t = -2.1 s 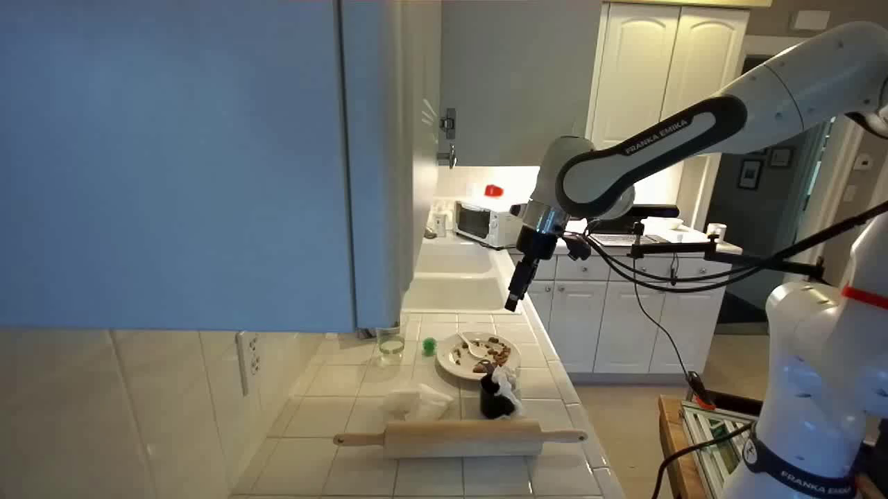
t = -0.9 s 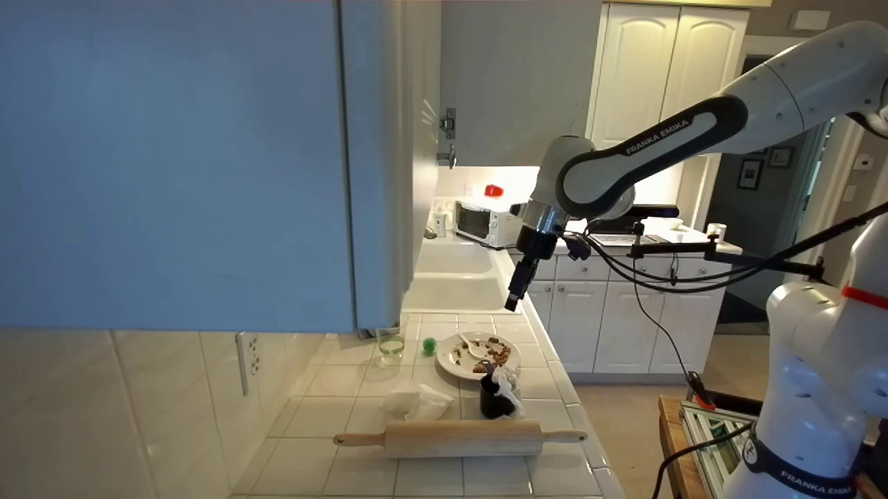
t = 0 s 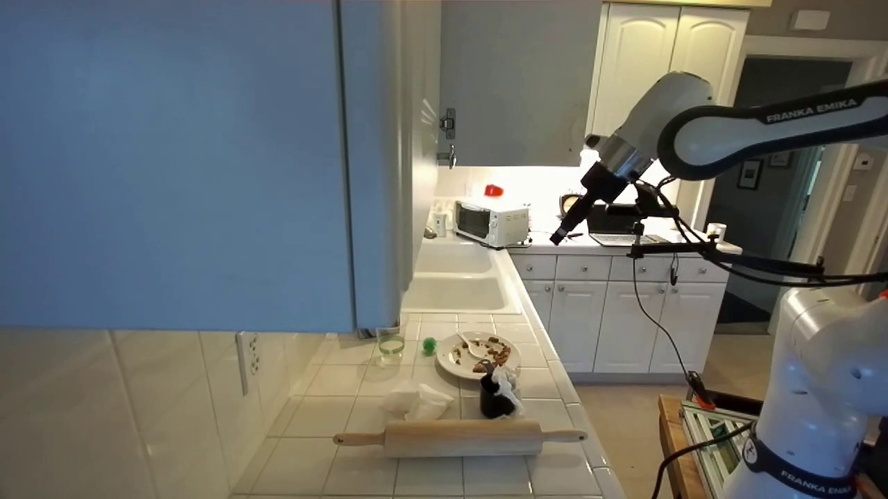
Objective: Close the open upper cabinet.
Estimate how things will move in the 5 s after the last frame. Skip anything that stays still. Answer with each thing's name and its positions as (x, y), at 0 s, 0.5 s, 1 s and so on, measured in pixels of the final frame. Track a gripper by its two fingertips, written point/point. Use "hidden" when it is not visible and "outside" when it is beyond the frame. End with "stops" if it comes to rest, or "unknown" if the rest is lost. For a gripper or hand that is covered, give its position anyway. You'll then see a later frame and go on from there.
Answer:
gripper: (562, 231)/(554, 241) (599, 184)/(588, 193) (626, 145)/(611, 153) (644, 103)/(626, 110) (652, 96)/(633, 103) (665, 71)/(645, 77) (685, 61)/(666, 64) (666, 57)/(653, 57) (654, 65)/(643, 63) (647, 59)/(634, 56) (634, 48)/(623, 43)

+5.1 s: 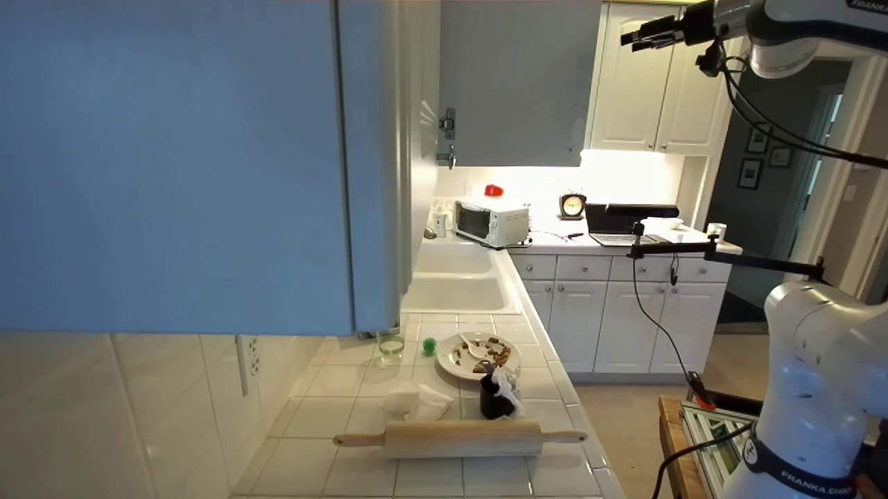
gripper: (632, 47)/(621, 42) (612, 45)/(605, 38) (594, 51)/(587, 43) (589, 51)/(581, 45) (585, 47)/(578, 40) (587, 40)/(582, 32) (592, 23)/(590, 14) (601, 10)/outside (607, 6)/outside (615, 3)/outside outside

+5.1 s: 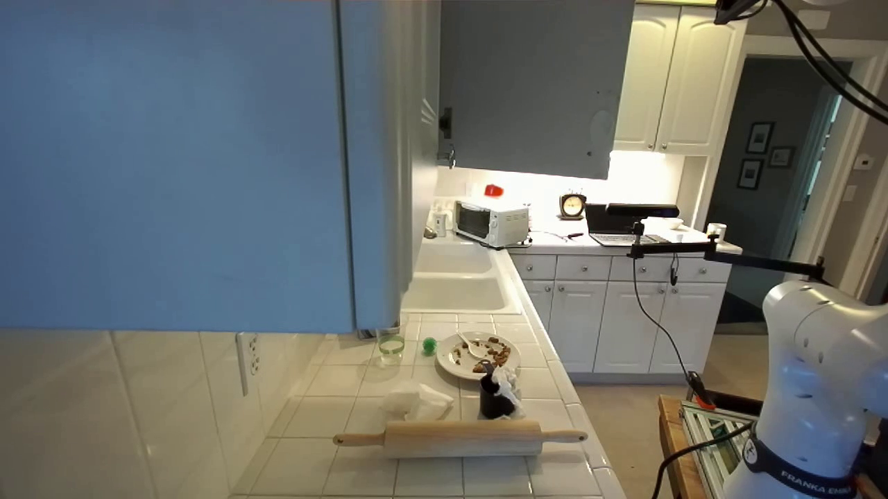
white cabinet door: (531, 85) (527, 85) (522, 86) (515, 86) (511, 86) (507, 87) (497, 87) (479, 87) (460, 87) (435, 86) (433, 86)
gripper: outside outside outside outside outside outside outside outside outside outside (531, 27)/(563, 25)

